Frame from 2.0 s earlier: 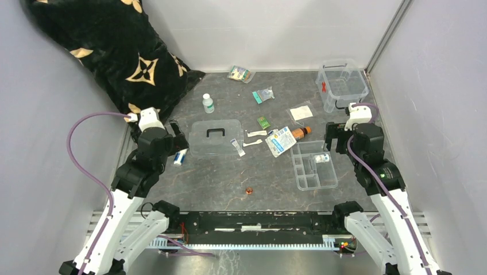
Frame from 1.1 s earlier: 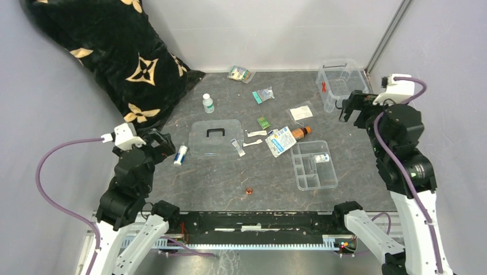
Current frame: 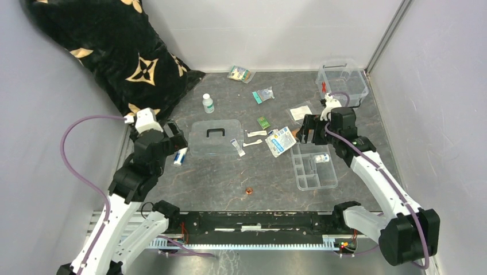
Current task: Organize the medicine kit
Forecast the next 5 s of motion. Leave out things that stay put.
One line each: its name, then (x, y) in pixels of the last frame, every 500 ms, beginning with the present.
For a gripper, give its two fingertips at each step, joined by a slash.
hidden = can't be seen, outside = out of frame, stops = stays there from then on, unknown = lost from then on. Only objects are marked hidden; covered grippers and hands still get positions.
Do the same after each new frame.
blue and white flat pouch: (281, 141) (280, 141) (280, 141) (278, 143) (276, 144) (276, 143) (276, 143) (275, 143) (274, 142) (274, 141) (281, 131)
robot's right gripper: (297, 134)/(315, 134) (290, 140)/(305, 140) (287, 143)/(299, 143) (287, 142)/(292, 142) (289, 134)/(289, 134) (282, 138)/(292, 138) (280, 146)/(293, 153) (275, 143)/(287, 151) (276, 141)/(288, 151) (280, 143)/(285, 146) (287, 133)/(287, 133)

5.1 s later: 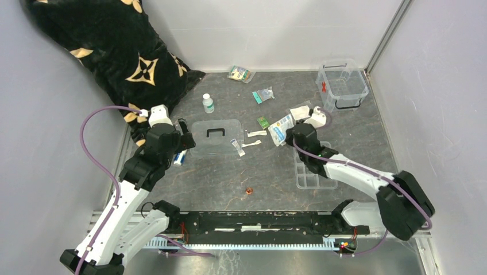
blue and white flat pouch: (282, 130) (333, 85) (336, 84) (339, 83) (339, 89) stops
robot's left gripper: (167, 139)/(190, 133) (168, 139)/(190, 133) (169, 140)/(191, 134) (169, 140)/(192, 134) (169, 140)/(192, 134) (169, 140)/(192, 134) (169, 140)/(192, 134) (171, 140)/(193, 134) (171, 139)/(194, 133) (175, 120)/(198, 113) (179, 113)/(202, 107)
robot's right gripper: (289, 130)/(289, 130) (340, 88)/(340, 88) (349, 71)/(349, 71) (344, 68)/(352, 73) (342, 84)/(353, 90) (321, 115)/(333, 117) (313, 131)/(326, 129) (299, 141)/(312, 137) (307, 125)/(325, 130) (303, 127)/(319, 136) (295, 121)/(311, 132)

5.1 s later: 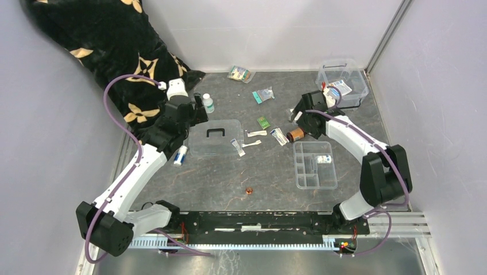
brown medicine bottle with orange cap: (298, 134) (298, 134) (297, 133) (296, 132) (299, 116) hidden hidden (333, 96) (332, 99) (332, 101) hidden
robot's right gripper: (292, 120)/(308, 132) (290, 129)/(305, 139) (290, 132)/(303, 139) (293, 131)/(301, 135) (287, 117)/(296, 118) (329, 71)/(339, 72) (334, 73)/(344, 72) (333, 82)/(342, 81) (333, 81)/(347, 80) (326, 72)/(341, 71) (282, 89)/(295, 87)

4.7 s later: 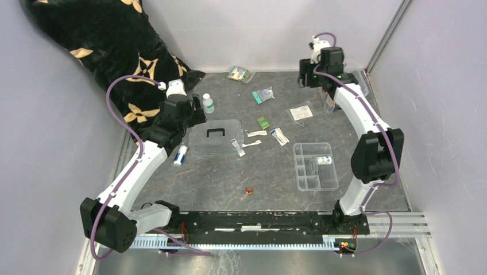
clear packet with teal header: (263, 95) (263, 95) (263, 95) (262, 95) (260, 96) (262, 92) (275, 80) (334, 74) (339, 86) hidden (339, 86)
robot's right gripper: (300, 80)/(313, 78) (275, 94)/(286, 95) (265, 88)/(275, 90) (265, 90)/(275, 92) (266, 91)/(271, 93) (269, 93)/(269, 93) (285, 72)/(285, 72) (353, 69)/(353, 69) (348, 77)/(354, 80) (308, 76)/(323, 78) (262, 116)/(276, 109)

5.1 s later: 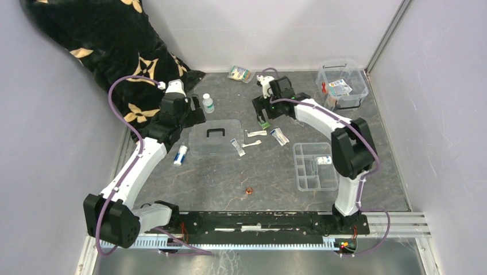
small green box: (263, 122) (263, 122) (264, 123) (266, 124) (270, 120) hidden hidden (346, 74) (341, 79) (335, 86) (334, 86)
robot's left gripper: (181, 117)/(202, 112) (182, 117)/(202, 112) (182, 117)/(202, 112) (181, 117)/(201, 112) (181, 117)/(201, 112) (181, 117)/(201, 112) (181, 117)/(201, 112) (181, 117)/(201, 112) (181, 117)/(201, 112) (180, 117)/(200, 112) (168, 122)/(189, 116)
robot's right gripper: (260, 118)/(275, 110) (259, 121)/(272, 114) (260, 123)/(270, 117) (262, 122)/(269, 118) (267, 118)/(273, 115) (286, 102)/(292, 101) (320, 78)/(327, 78) (347, 66)/(354, 67) (340, 75)/(348, 76) (339, 76)/(349, 78) (335, 78)/(347, 80)

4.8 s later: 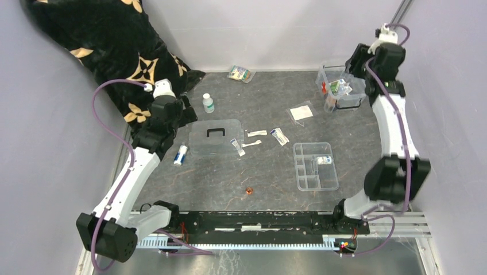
white bandage roll with blue label: (180, 155) (180, 155) (180, 155) (181, 155) (198, 142) (215, 129) (235, 121) (249, 123) (250, 123) (259, 118) (299, 86)
robot's left gripper: (170, 116)/(191, 109) (168, 135)/(188, 130) (174, 150)/(189, 149) (175, 156)/(185, 156) (176, 151)/(182, 151) (190, 119)/(196, 117) (241, 123)/(246, 122) (249, 124)/(254, 123) (251, 126)/(255, 125) (244, 124)/(257, 120) (207, 120)/(228, 114)
robot's right gripper: (347, 63)/(358, 65) (292, 133)/(303, 130) (292, 150)/(303, 146) (292, 152)/(303, 147) (293, 151)/(304, 147) (281, 151)/(290, 148) (253, 143)/(258, 137) (246, 137)/(252, 132) (246, 136)/(250, 132) (250, 134)/(253, 132) (296, 96)/(300, 96)

